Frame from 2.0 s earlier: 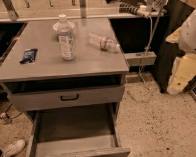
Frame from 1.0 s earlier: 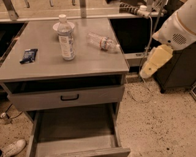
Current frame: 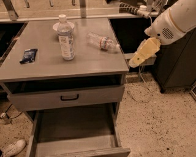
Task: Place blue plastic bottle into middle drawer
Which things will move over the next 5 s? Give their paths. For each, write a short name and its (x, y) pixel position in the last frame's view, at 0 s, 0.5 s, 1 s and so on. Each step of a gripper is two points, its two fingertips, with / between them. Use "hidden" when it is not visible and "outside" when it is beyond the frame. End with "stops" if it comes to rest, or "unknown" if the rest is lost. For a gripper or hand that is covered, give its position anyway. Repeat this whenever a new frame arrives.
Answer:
robot gripper with yellow fingers: (131, 65)/(136, 54) (118, 58)/(124, 47) (102, 50)/(108, 40) (102, 52)/(107, 41) (91, 51)/(97, 40) (81, 49)/(86, 37) (77, 48)/(82, 36) (70, 45)/(75, 33) (69, 44)/(74, 33) (72, 45)/(77, 33) (71, 46)/(76, 34)

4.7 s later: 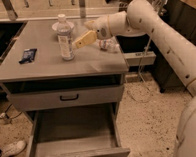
plastic bottle with blue and white label: (66, 39) (66, 39) (66, 39) (66, 39) (65, 39) (65, 39) (64, 39) (72, 40) (79, 46) (84, 53) (88, 64)
robot gripper with yellow fingers: (73, 46)/(78, 34) (70, 46)/(74, 34) (62, 46)/(67, 33) (58, 45)/(63, 33) (56, 43)/(61, 32) (56, 40)/(60, 31) (56, 38)/(59, 30) (63, 39)/(66, 31) (70, 45)/(73, 36) (75, 52)/(78, 44) (78, 63)/(81, 54)

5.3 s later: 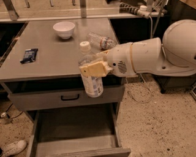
plastic bottle with blue and white label: (90, 71) (88, 83) (86, 95) (84, 110) (80, 114) (76, 118) (75, 121) (77, 120) (76, 122) (76, 124) (77, 125)
robot gripper with yellow fingers: (80, 70)/(84, 60) (78, 81)/(82, 71) (76, 93)/(81, 82) (73, 107)/(79, 98) (70, 111)/(77, 102) (68, 116)/(76, 106) (67, 118)/(76, 109) (69, 118)/(78, 110) (69, 120)/(78, 112) (69, 122)/(78, 113) (70, 123)/(79, 115)

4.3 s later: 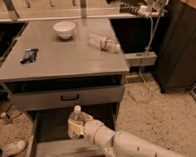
plastic bottle with blue and white label: (76, 123) (77, 125) (77, 126) (79, 127) (81, 127) (82, 127) (84, 127) (84, 128) stops
robot gripper with yellow fingers: (69, 121)/(78, 113) (70, 123)/(79, 115) (71, 124)/(80, 117) (72, 125)/(82, 118) (75, 124)/(84, 118) (76, 124)/(86, 118) (77, 124)/(88, 118) (77, 124)/(88, 119) (77, 125)/(88, 120) (77, 126)/(88, 121) (77, 127)/(88, 121)

